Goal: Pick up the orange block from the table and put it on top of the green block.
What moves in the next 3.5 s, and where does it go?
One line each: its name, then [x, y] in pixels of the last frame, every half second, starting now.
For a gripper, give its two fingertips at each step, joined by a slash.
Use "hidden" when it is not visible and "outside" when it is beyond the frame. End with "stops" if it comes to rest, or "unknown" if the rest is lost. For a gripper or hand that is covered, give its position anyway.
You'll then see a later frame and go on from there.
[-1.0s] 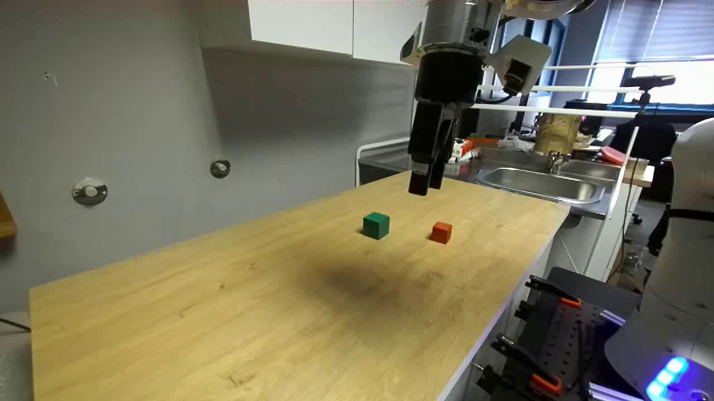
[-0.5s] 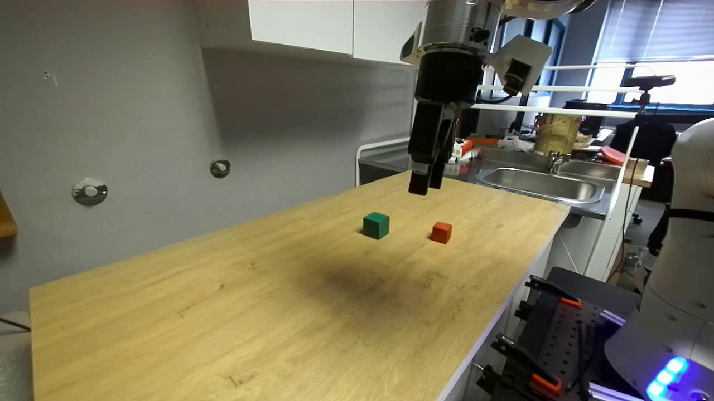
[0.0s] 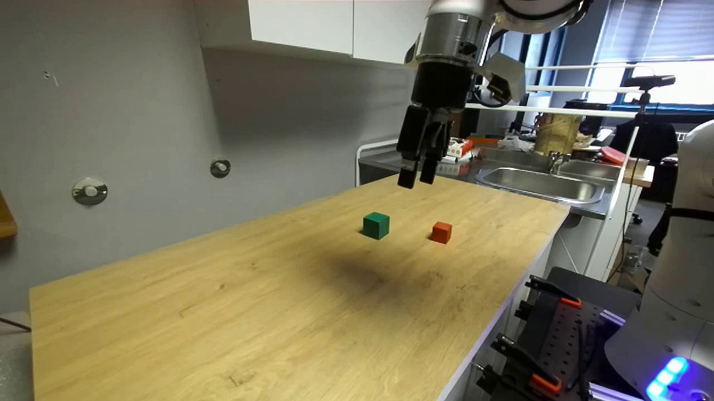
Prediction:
orange block: [442, 233] [442, 233] [442, 233] [442, 233] [441, 231] [436, 222] [407, 198] [380, 197]
gripper: [425, 181]/[407, 185] [435, 184]/[411, 185] [454, 201]/[427, 201] [459, 220]/[431, 221] [456, 238]/[433, 240] [442, 226]/[429, 228] [411, 198]/[398, 201] [386, 201]/[373, 205]

